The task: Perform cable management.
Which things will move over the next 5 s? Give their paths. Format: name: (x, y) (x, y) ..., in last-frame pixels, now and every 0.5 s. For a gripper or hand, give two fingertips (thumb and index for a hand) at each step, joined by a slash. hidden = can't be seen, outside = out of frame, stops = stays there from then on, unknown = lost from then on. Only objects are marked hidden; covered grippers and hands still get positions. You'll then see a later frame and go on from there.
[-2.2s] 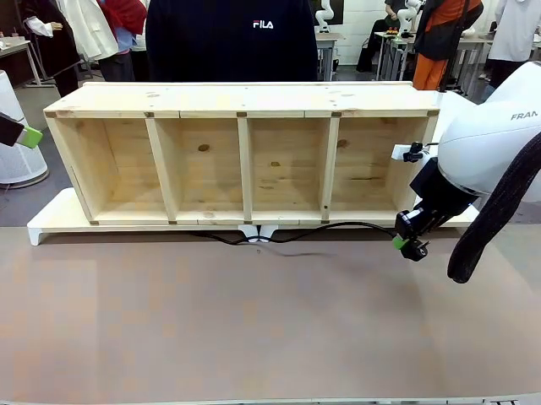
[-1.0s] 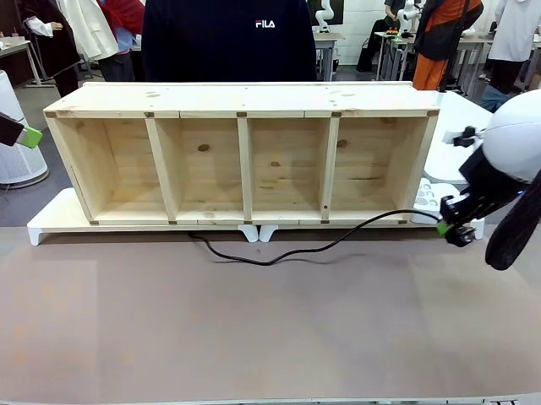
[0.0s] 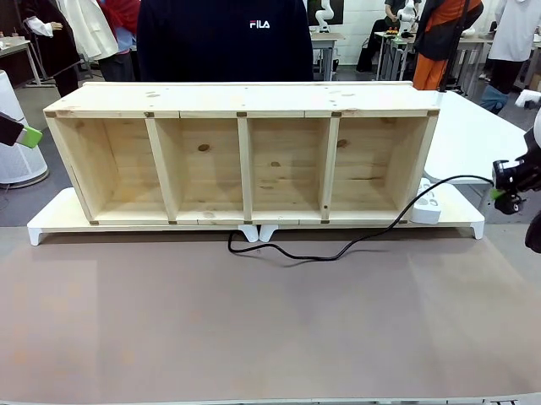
robot's right gripper: (501, 196)/(493, 196) (489, 167)/(481, 166) (464, 156)/(457, 155) (461, 155)/(454, 155) (460, 156)/(453, 155) (460, 156)/(453, 155) (460, 156)/(453, 155) (460, 156)/(453, 155) (460, 156)/(453, 155) (460, 155)/(453, 155) (465, 155)/(449, 154)

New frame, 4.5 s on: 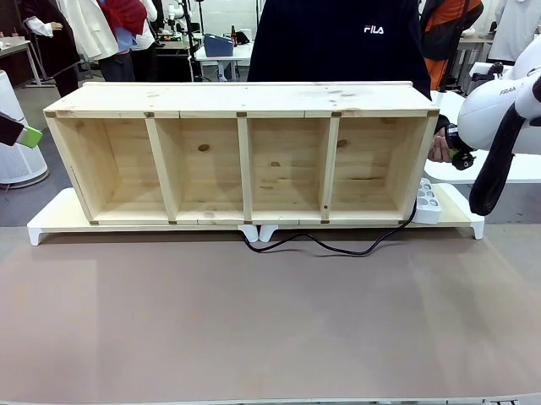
black power cable with plug: (374, 241) (374, 241) (374, 241) (375, 239) (377, 234) (376, 236) (381, 224) (382, 228) (382, 236) (382, 217) (379, 222)
human hand: (439, 141)/(447, 160) (438, 142)/(446, 161) (437, 143)/(445, 162) (439, 140)/(447, 158) (449, 124)/(460, 131) (443, 123)/(459, 122) (474, 123)/(486, 126) (468, 123)/(479, 127) (451, 124)/(462, 127) (458, 127)/(469, 132) (471, 143)/(483, 153)
robot's right gripper: (460, 155)/(453, 155) (465, 155)/(449, 154) (478, 156)/(445, 154) (480, 157)/(444, 155) stops

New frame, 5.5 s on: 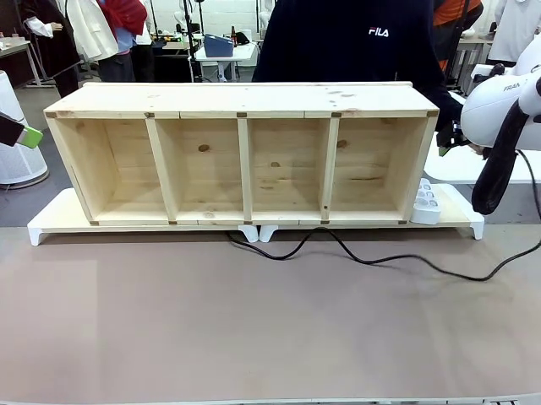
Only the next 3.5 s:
black power cable with plug: (416, 256) (411, 258) (406, 260) stops
human hand: (475, 147)/(488, 155) (454, 159)/(467, 168) (433, 172)/(447, 180) (424, 178)/(437, 192) (425, 172)/(442, 183) outside outside outside

